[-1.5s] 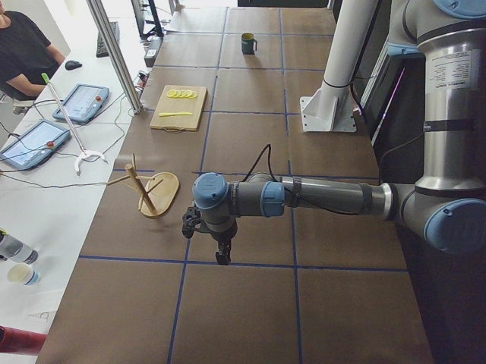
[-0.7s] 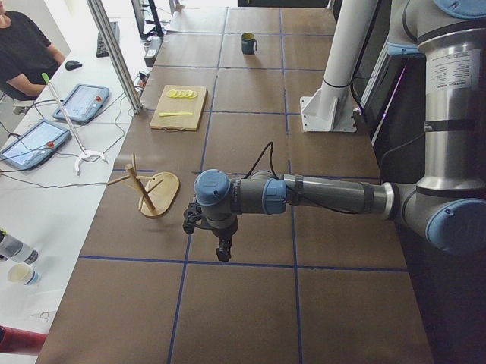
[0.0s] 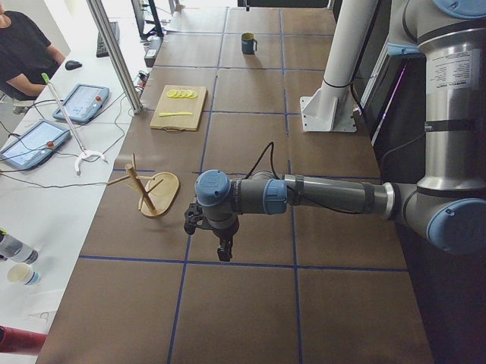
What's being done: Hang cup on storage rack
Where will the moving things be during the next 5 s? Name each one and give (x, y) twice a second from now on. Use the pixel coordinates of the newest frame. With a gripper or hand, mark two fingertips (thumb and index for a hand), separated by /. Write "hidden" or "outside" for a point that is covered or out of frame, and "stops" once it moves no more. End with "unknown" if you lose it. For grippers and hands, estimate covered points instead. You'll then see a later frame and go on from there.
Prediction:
dark teal cup with yellow interior: (248, 43) (248, 43) (248, 43) (248, 44) (248, 45) (245, 58) (242, 74) (239, 89) (238, 101) stops
robot's left gripper: (229, 257)/(234, 230) (230, 257)/(234, 231) (230, 257)/(234, 231) (229, 256)/(233, 230) (229, 255)/(233, 229) (228, 252)/(233, 226) (229, 249)/(234, 224) (229, 247)/(235, 222) (230, 245)/(236, 220) (228, 237)/(235, 213) (214, 182)/(228, 164)
robot's right gripper: (248, 13)/(246, 9) (244, 24)/(244, 20) (247, 34)/(246, 29) (249, 39)/(248, 35) (248, 42)/(248, 40) (242, 45)/(242, 45) (238, 63)/(238, 63) (239, 86)/(239, 85) (239, 96)/(239, 95) (241, 98)/(243, 96) (234, 83)/(240, 77)

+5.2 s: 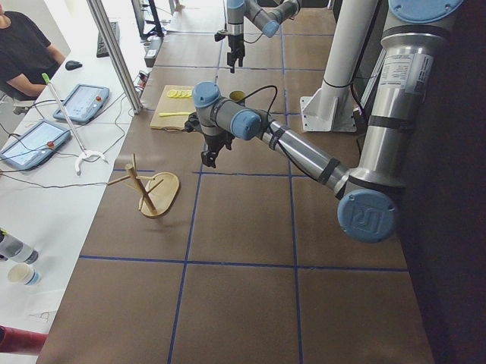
dark teal cup with yellow interior: (238, 102) (238, 102) (238, 102) (238, 102) (238, 102) (238, 102) (236, 99) (233, 96) (208, 96) (185, 103) (164, 123)
robot's left gripper: (214, 165)/(229, 149) (227, 131)/(240, 118) (230, 118)/(244, 109) (235, 116)/(249, 108) (238, 114)/(251, 107) (237, 114)/(248, 108) (242, 115)/(247, 112) (238, 107)/(241, 105) (216, 102)/(219, 99) (198, 103)/(199, 99) (178, 115)/(176, 111)
robot's right gripper: (232, 73)/(239, 67) (228, 50)/(235, 45) (226, 38)/(232, 33) stops

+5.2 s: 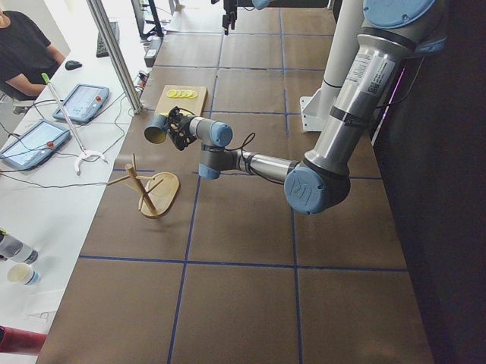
dark teal cup with yellow interior: (157, 129) (144, 134) (140, 139) (137, 144) (135, 151) (134, 158) stops
robot's left gripper: (171, 121)/(168, 117) (155, 123)/(151, 120) (145, 122)/(141, 120) (145, 130)/(141, 127) (144, 141)/(140, 139) (143, 147)/(139, 145) (154, 149)/(137, 141) (163, 169)/(150, 150) (156, 202)/(158, 177) (136, 235)/(147, 211) (138, 236)/(151, 211)
robot's right gripper: (226, 36)/(232, 31) (227, 36)/(232, 31) (227, 35)/(233, 30) (227, 35)/(233, 30) (228, 36)/(234, 31) (229, 37)/(234, 32) (229, 38)/(235, 33) (230, 38)/(235, 33) (229, 37)/(234, 32) (229, 32)/(233, 27) (231, 22)/(233, 16)

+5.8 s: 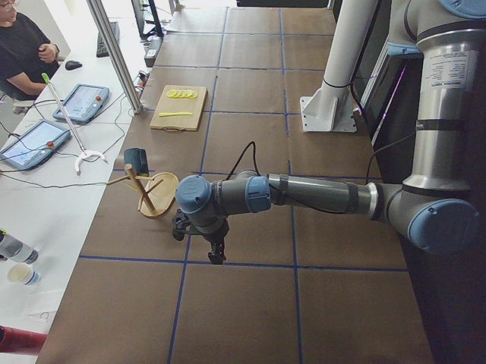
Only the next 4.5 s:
seated person's hand: (40, 48)/(39, 53) (38, 38)/(37, 38) (35, 28)/(36, 24) (32, 18)/(35, 9) (31, 19)/(32, 12) (31, 22)/(30, 15) (30, 23)/(28, 17) outside outside outside

